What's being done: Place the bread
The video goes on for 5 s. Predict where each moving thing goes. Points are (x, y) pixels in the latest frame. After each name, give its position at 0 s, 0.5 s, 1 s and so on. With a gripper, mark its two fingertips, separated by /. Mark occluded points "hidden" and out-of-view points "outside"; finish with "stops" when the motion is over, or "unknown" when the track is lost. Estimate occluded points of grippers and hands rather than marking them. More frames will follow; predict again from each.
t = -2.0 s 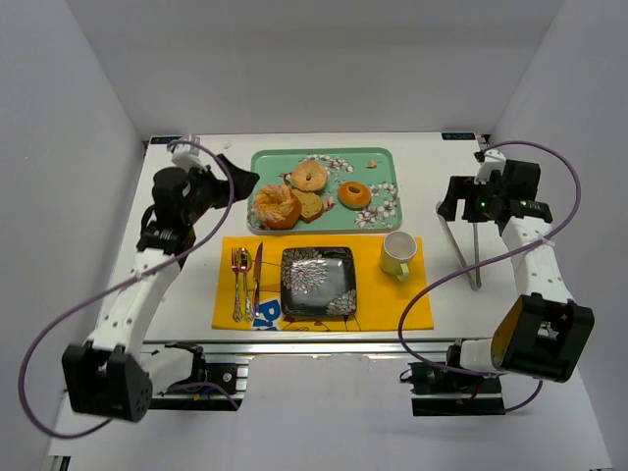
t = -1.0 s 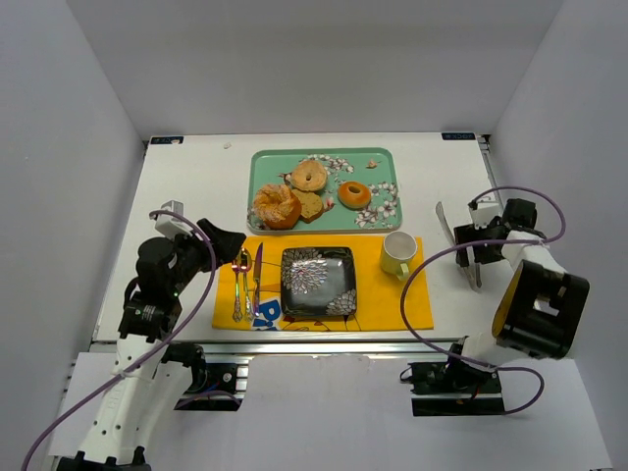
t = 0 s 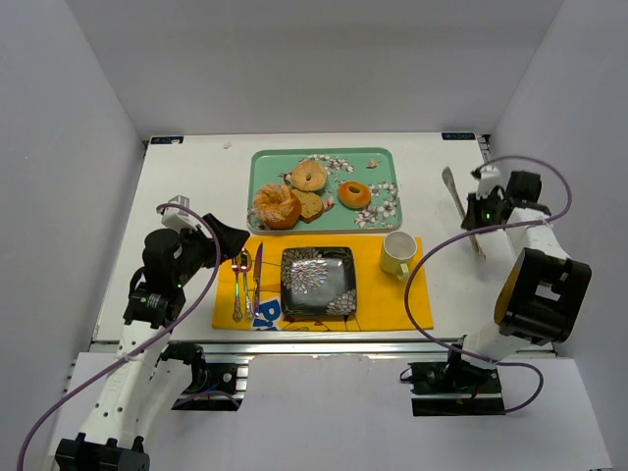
metal tongs: (463, 212) (388, 183) (378, 182) (377, 195) (381, 202) (382, 203) (377, 207) (365, 264) (359, 260) (359, 221) (354, 201)
orange glazed bagel: (354, 194) (354, 194) (354, 194) (354, 194) (354, 194) (352, 196) (336, 199) (320, 266) (323, 273) stops
robot's right gripper: (464, 225)/(465, 224) (391, 192)/(399, 186) (377, 193)/(386, 185) (381, 203)/(390, 194) (384, 211)/(393, 202) (386, 209)/(390, 205) (381, 215)/(384, 210) (373, 268)/(374, 262) (368, 271)/(370, 256) (364, 222)/(369, 214) (353, 207)/(361, 204)

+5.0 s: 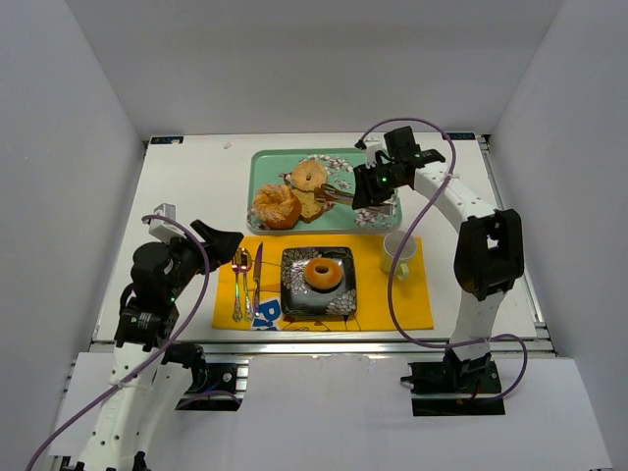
metal tongs: (354, 200) (348, 201) (353, 206) (353, 208) (356, 207) (372, 200) (377, 212) (380, 257) (380, 273) (378, 271) (380, 235)
bread slice: (308, 204) (308, 204) (309, 204) (308, 204) (310, 203) (321, 194) (318, 201) (313, 256) (316, 283) (316, 290) (316, 290)
robot's right gripper: (353, 207)/(361, 204) (350, 209)/(359, 206) (355, 213)/(364, 211) (353, 215)/(358, 214) (356, 215)/(359, 214) (372, 206)/(376, 206) (379, 215)/(382, 214) (385, 266)/(387, 263) (385, 283)/(388, 278) (384, 283)/(389, 275) (381, 243)/(386, 236)

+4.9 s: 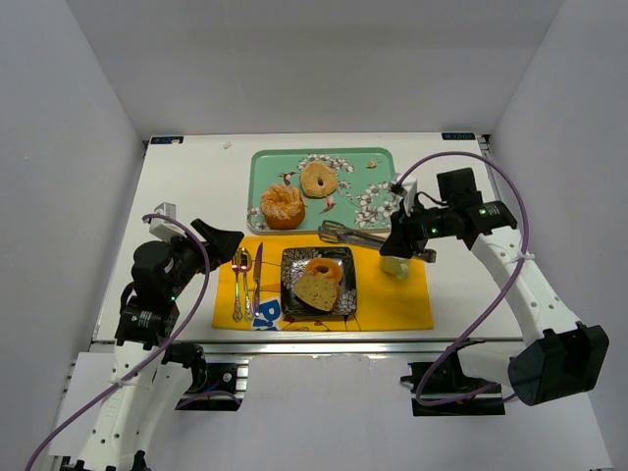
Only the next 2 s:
metal tongs: (376, 241) (399, 201) (441, 203) (452, 228) (452, 234)
robot's right gripper: (380, 251)/(385, 244) (401, 208)/(407, 206) (446, 202)/(453, 203) (447, 238)/(465, 239) (454, 220)/(484, 217)

